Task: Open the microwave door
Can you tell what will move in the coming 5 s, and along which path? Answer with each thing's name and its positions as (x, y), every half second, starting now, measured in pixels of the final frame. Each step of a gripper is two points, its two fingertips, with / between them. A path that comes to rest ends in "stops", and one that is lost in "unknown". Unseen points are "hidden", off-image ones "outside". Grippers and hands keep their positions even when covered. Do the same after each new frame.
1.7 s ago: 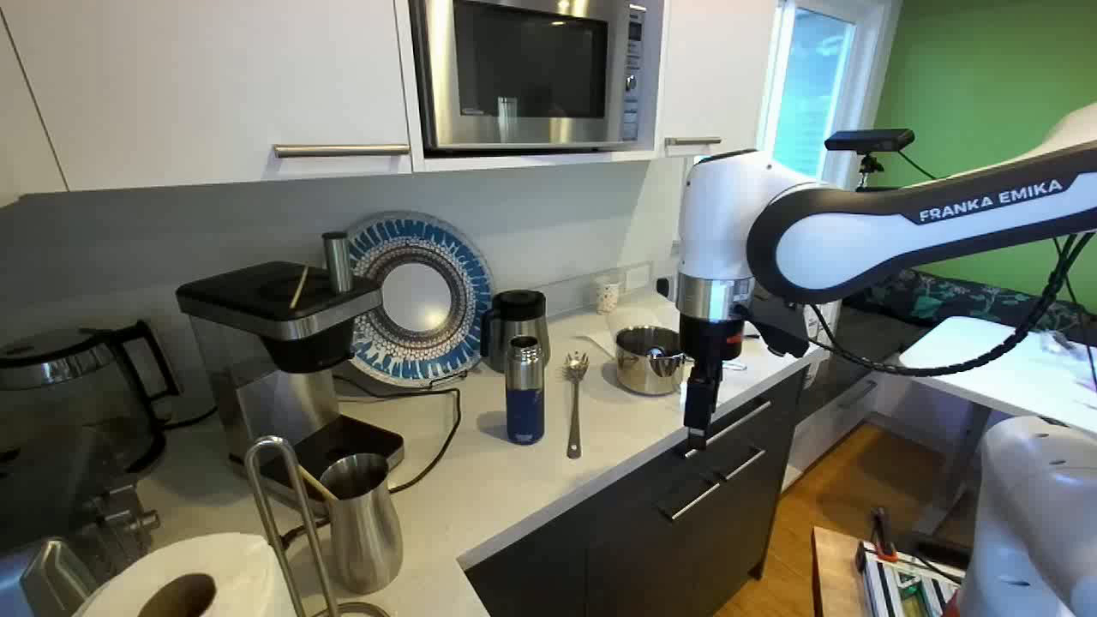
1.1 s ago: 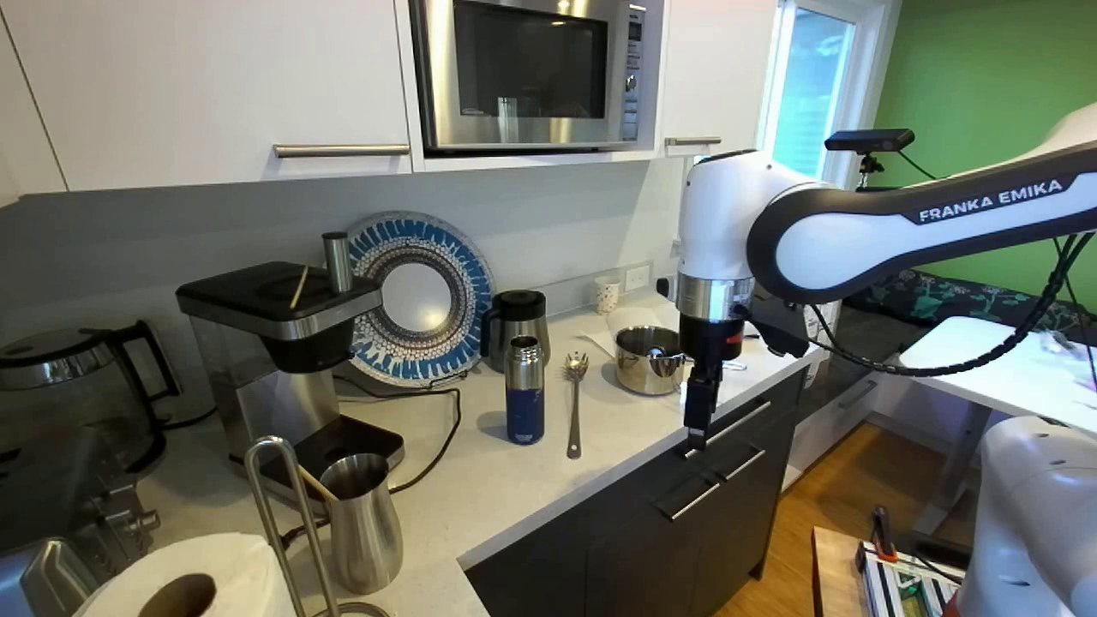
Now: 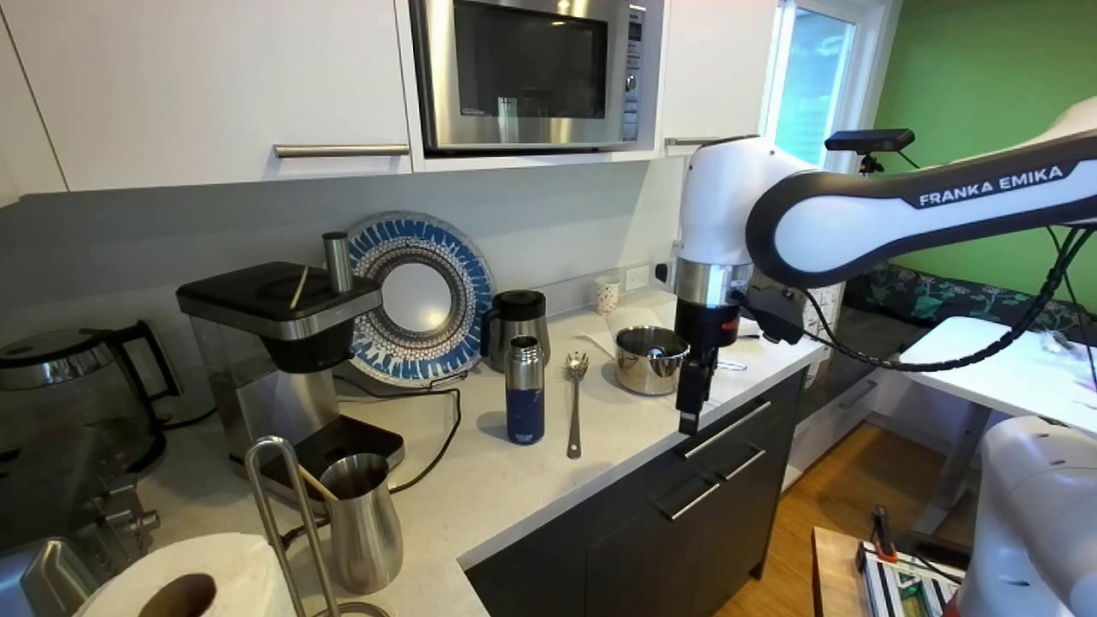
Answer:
gripper: (700, 399)/(689, 431) (675, 285)/(651, 296) (683, 209)/(655, 206) (689, 194)/(660, 187) (690, 152)/(660, 130) (691, 136)/(665, 98) (676, 125)/(658, 81) (676, 122)/(659, 76) (667, 132)/(649, 88) (659, 129)/(644, 85) (655, 128)/(643, 85)

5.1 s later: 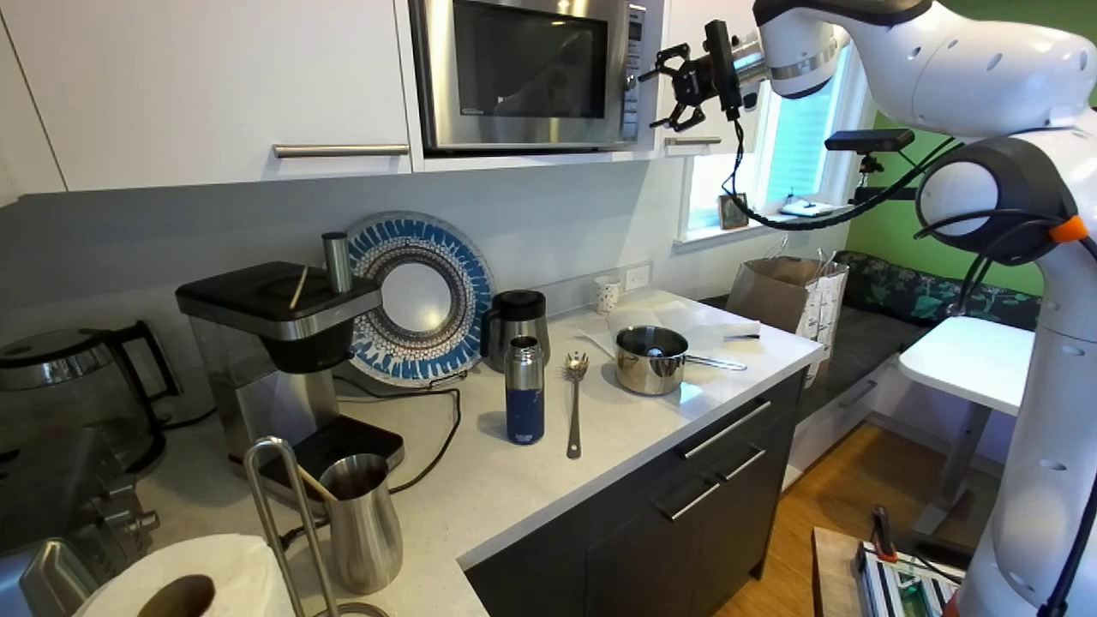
gripper: (651, 127)/(639, 85) (636, 126)/(627, 83) (625, 121)/(617, 78) (635, 125)/(623, 82) (655, 125)/(636, 80) (685, 121)/(662, 74) (709, 111)/(689, 57) (708, 105)/(689, 52) (700, 111)/(679, 63) (677, 115)/(654, 67) (684, 124)/(658, 76)

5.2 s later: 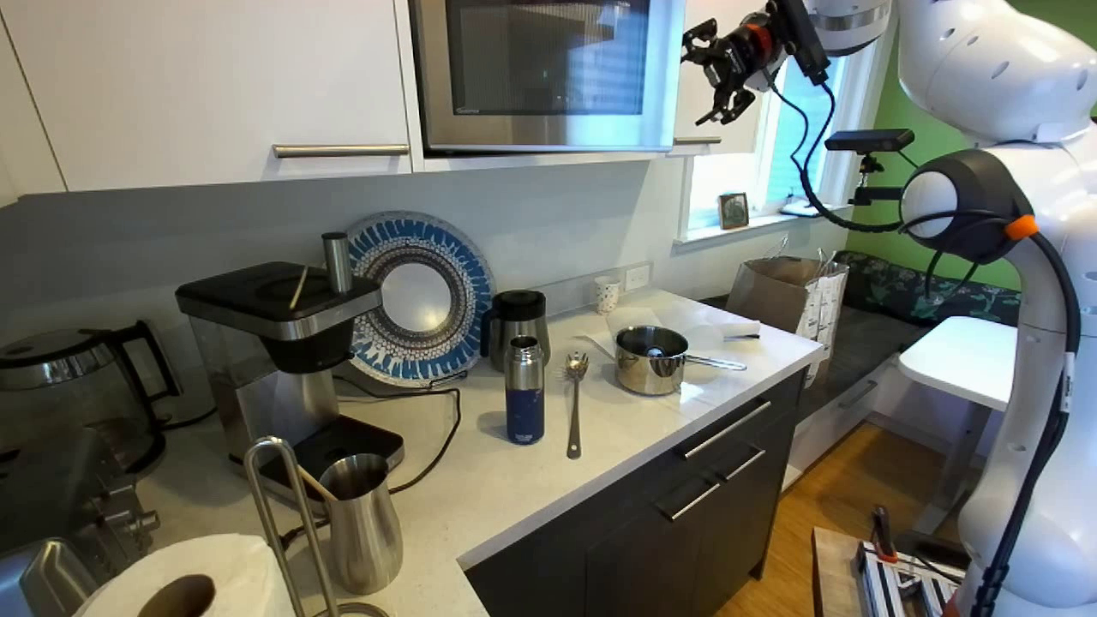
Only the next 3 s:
stainless steel microwave door: (547, 51) (544, 49) (538, 47) (527, 44) (516, 43) stops
gripper: (698, 124)/(669, 76) (696, 111)/(672, 55) (694, 111)/(668, 50) (699, 99)/(671, 27) (689, 89)/(662, 11) (716, 116)/(694, 58) (722, 109)/(710, 64)

